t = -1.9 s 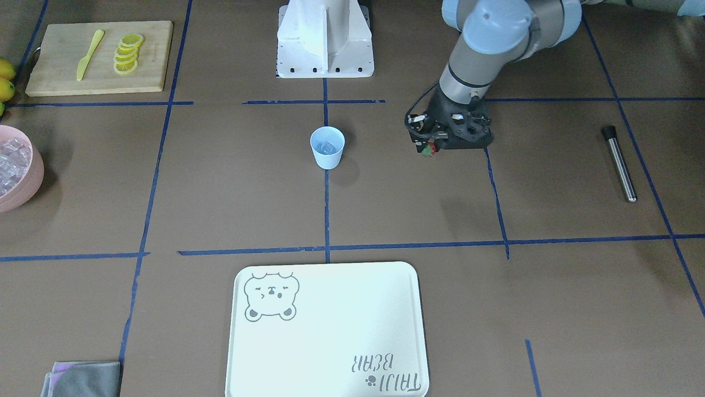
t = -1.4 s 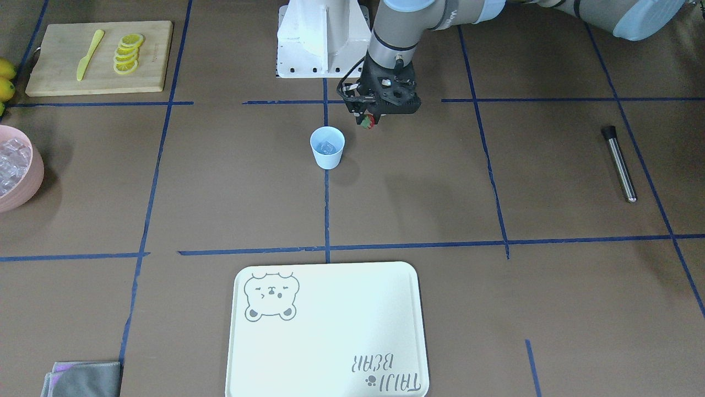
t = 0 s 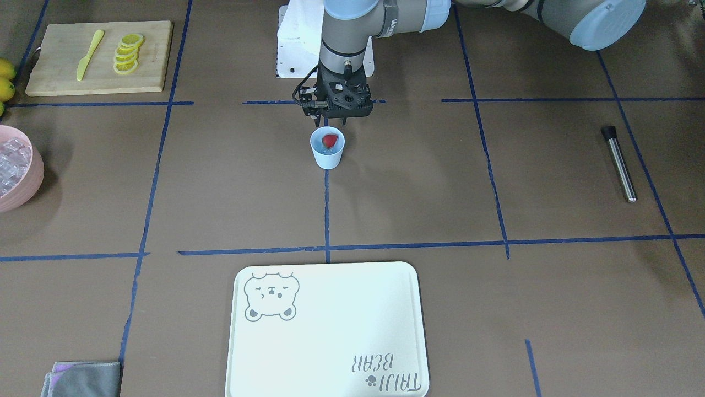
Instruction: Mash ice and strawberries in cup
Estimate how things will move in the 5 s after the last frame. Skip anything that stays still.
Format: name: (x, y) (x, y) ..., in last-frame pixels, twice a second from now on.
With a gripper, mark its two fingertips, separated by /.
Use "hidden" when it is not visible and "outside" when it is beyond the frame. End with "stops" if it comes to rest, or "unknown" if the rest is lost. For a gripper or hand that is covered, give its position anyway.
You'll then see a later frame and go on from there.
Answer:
steel muddler with black tip: (619, 163) (619, 163) (619, 163) (619, 163) (619, 163) (619, 163) (619, 163) (619, 163) (619, 163) (610, 169) (600, 174)
robot's left gripper: (335, 124)/(318, 125) (349, 120)/(310, 122) (429, 125)/(387, 124) (571, 143)/(525, 137) (670, 146)/(626, 136) (686, 152)/(647, 146) (668, 169)/(634, 167) (636, 173)/(603, 172) (630, 177)/(600, 176) (619, 179)/(604, 178) (610, 181)/(600, 180)

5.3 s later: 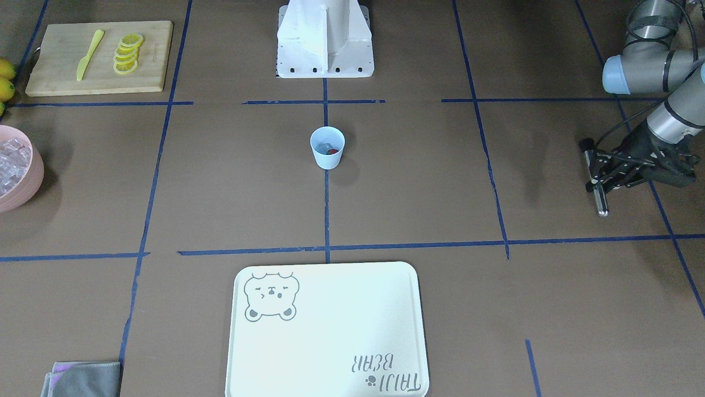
steel muddler with black tip: (595, 178) (529, 187) (464, 185) (400, 158) (335, 131) (324, 124) (322, 121) (322, 123) (321, 122) (314, 107) (314, 96)
robot's left gripper: (599, 192)/(588, 190) (551, 215)/(539, 207) (451, 204)/(439, 193) (340, 145)/(333, 133) (317, 130)/(311, 118) (311, 118)/(306, 106) (312, 116)/(307, 104) (315, 127)/(309, 116) (313, 126)/(308, 115) (309, 110)/(303, 98) (307, 101)/(299, 89)

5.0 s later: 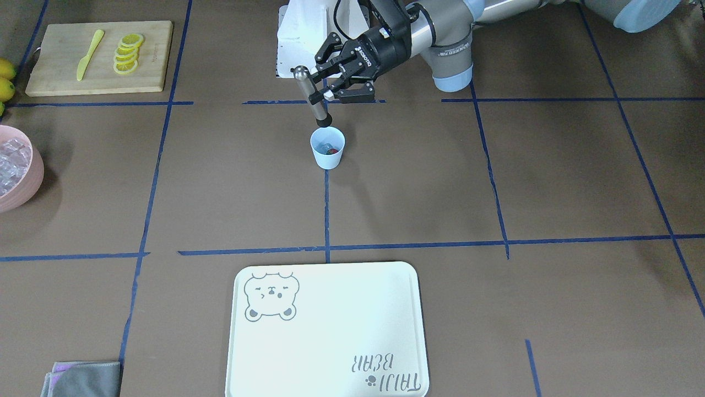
steel muddler with black tip: (313, 96) (369, 122) (426, 146) (497, 145) (568, 145) (620, 146) (625, 153) (629, 160) (628, 164) (623, 165) (617, 167)
robot's left gripper: (307, 101)/(299, 89) (330, 119)/(320, 108) (427, 161)/(415, 151) (539, 164)/(525, 158) (608, 162)/(594, 160) (626, 163)/(613, 162) (632, 172)/(621, 172) (634, 176)/(624, 177) (632, 179)/(621, 179) (625, 179)/(610, 178) (634, 176)/(599, 174)

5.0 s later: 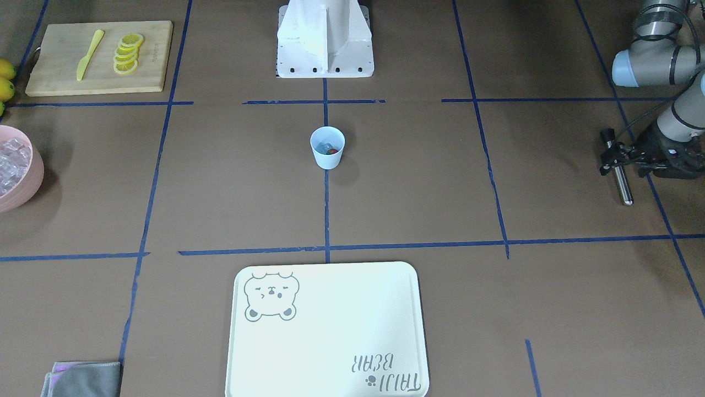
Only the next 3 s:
robot's left gripper: (634, 176)/(599, 174) (672, 169)/(635, 163) outside outside outside outside outside

